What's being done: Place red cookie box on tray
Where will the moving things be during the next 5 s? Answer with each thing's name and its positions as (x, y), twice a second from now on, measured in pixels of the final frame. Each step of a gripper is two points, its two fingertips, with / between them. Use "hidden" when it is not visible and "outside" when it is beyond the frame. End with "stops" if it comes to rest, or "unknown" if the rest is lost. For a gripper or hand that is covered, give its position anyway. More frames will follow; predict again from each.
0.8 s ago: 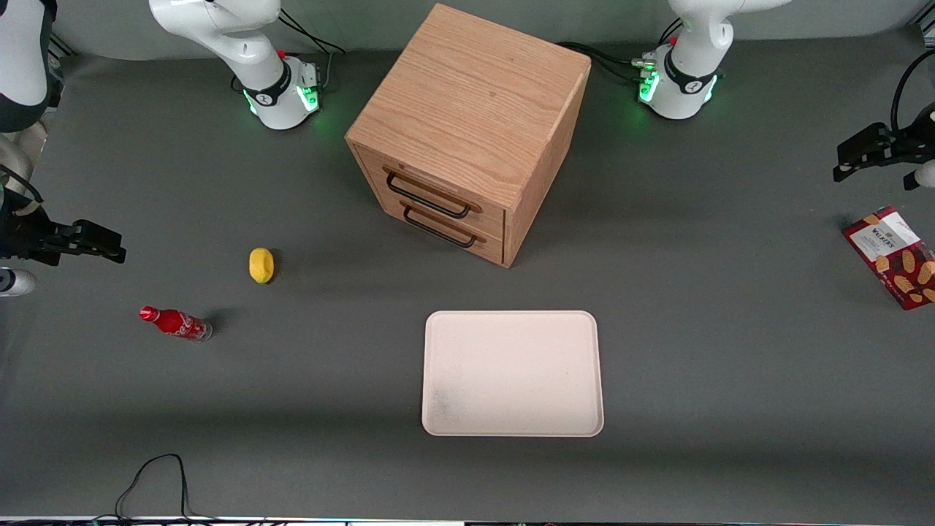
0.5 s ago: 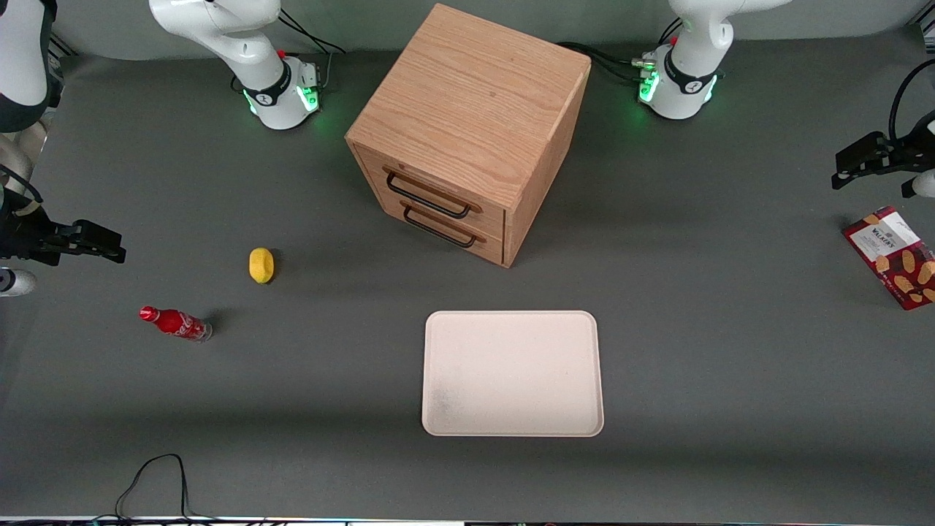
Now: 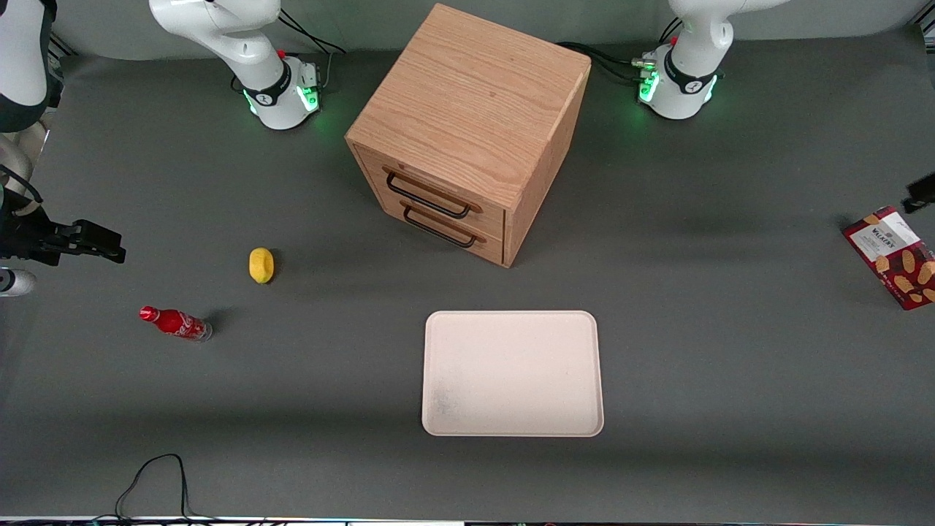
red cookie box: (896, 259) (896, 259) (896, 259) (896, 258) (901, 256) (878, 262) (808, 276) (726, 305) (643, 334) (587, 353) (585, 353)
right gripper: (904, 207)/(910, 194) (897, 228)/(907, 220) (890, 248)/(904, 246) (886, 262)/(902, 266) (895, 255)/(907, 263) (879, 255)/(888, 262) (809, 261)/(820, 266) (721, 291)/(737, 295) (634, 321)/(654, 324) (572, 343)/(598, 345) (567, 348)/(600, 349)

